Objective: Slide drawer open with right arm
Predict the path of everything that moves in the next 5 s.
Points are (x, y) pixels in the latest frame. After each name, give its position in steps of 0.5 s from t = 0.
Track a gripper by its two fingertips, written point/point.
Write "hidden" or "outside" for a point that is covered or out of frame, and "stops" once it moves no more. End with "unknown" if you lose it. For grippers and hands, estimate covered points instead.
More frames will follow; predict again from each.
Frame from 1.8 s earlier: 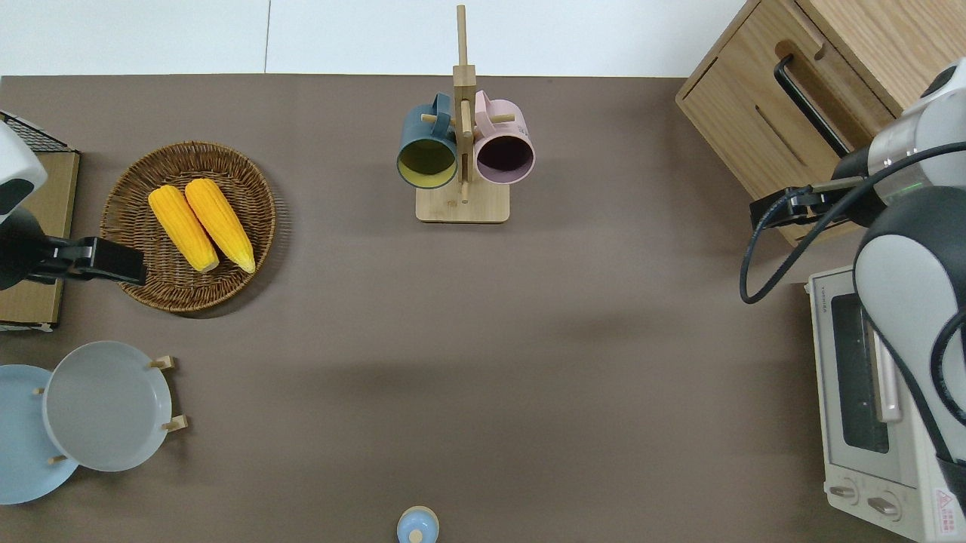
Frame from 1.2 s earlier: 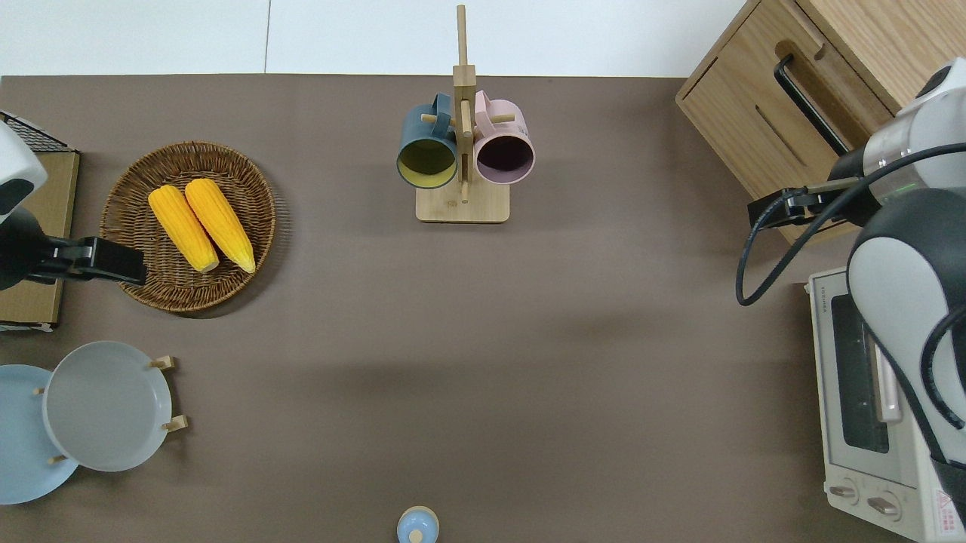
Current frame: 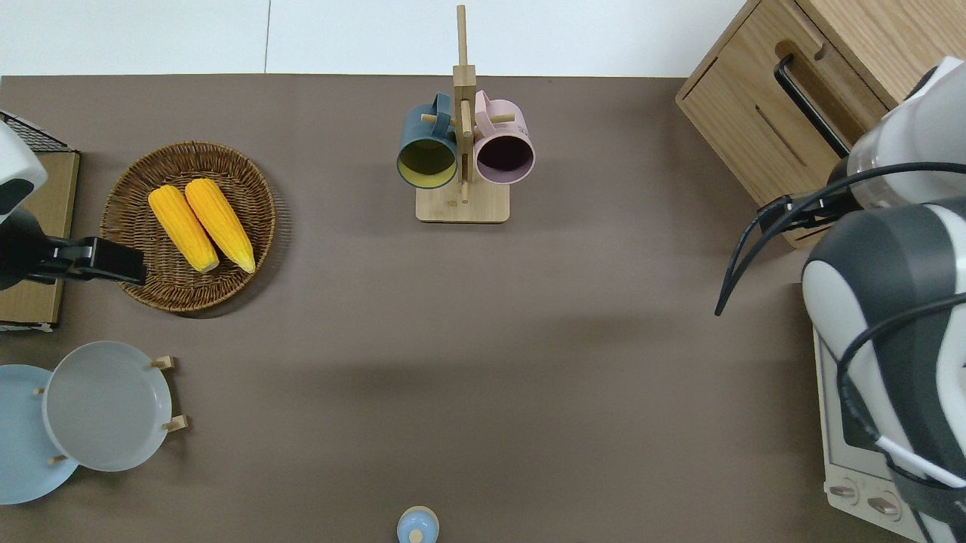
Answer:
wooden drawer with black handle: (854, 103) (854, 103) (854, 103) (854, 103) (854, 103) (854, 103) (854, 103) (854, 103) (854, 103) (851, 105) (833, 115)
robot's right gripper: (863, 211)/(781, 226) (851, 197)/(763, 220) (837, 178)/(755, 209) (811, 154)/(744, 192) (801, 111)/(750, 155) (807, 80)/(764, 124) (820, 66)/(781, 110) (829, 65)/(794, 104) (818, 75)/(810, 85) (817, 76)/(809, 85) (793, 93)/(786, 101)

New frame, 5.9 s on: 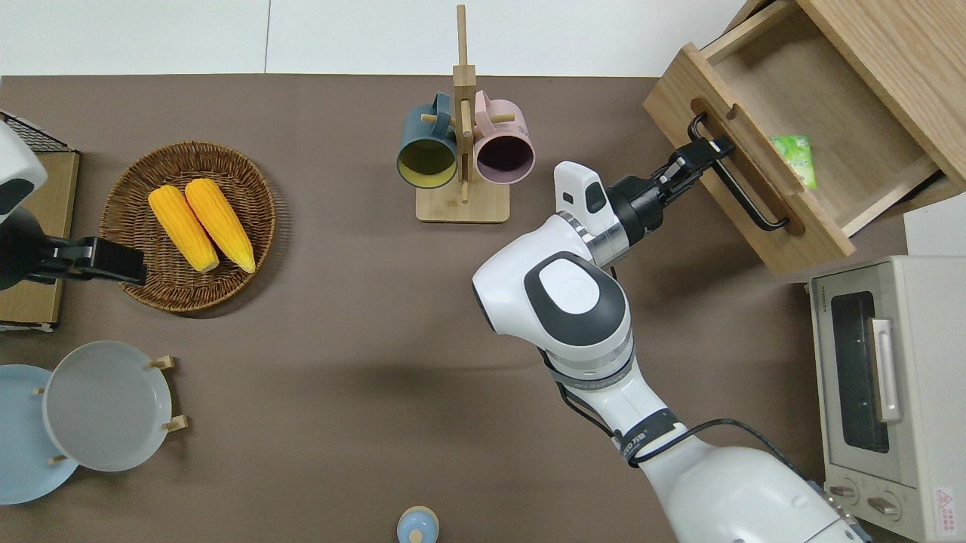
wooden drawer with black handle: (803, 133) (781, 147) (769, 156) (762, 160) stops
small green packet: (791, 163) (756, 187) (735, 203) (724, 211) (720, 214) (720, 214) (720, 214) (720, 214) hidden hidden hidden
robot's right gripper: (731, 139)/(725, 146) (693, 165)/(688, 172) (669, 182)/(664, 188) (656, 193)/(653, 199) (656, 193)/(650, 202) (653, 186)/(634, 212) (649, 199)/(626, 224) (618, 212)/(587, 237) (601, 240)/(559, 263) (654, 260)/(587, 279) (727, 261)/(640, 273)

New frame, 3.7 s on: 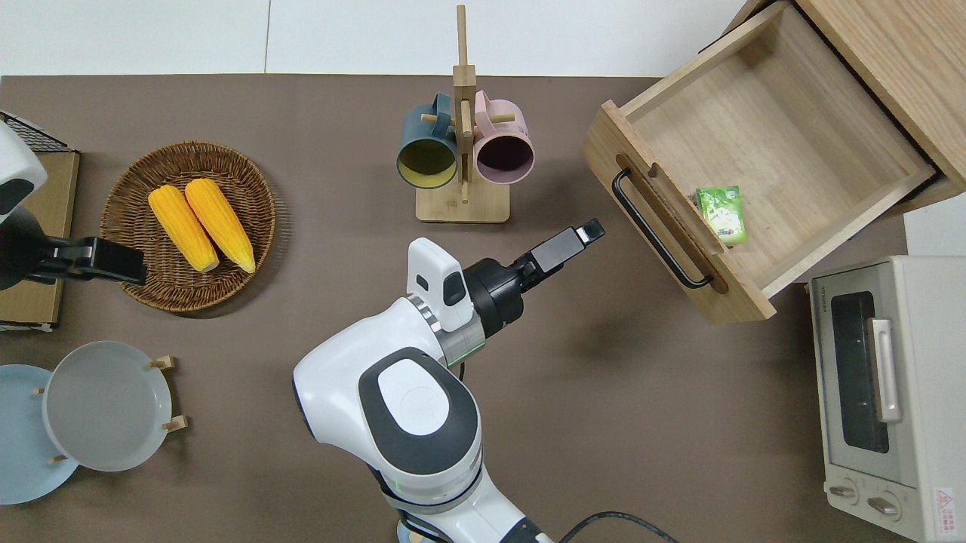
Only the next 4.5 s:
robot's right gripper: (601, 227)/(567, 250) (619, 253)/(565, 275) (687, 263)/(609, 277) (756, 258)/(666, 268) (809, 255)/(724, 257) (836, 255)/(757, 257) (865, 249)/(786, 255) (854, 246)/(777, 252) (854, 246)/(777, 252) (896, 266)/(815, 273)

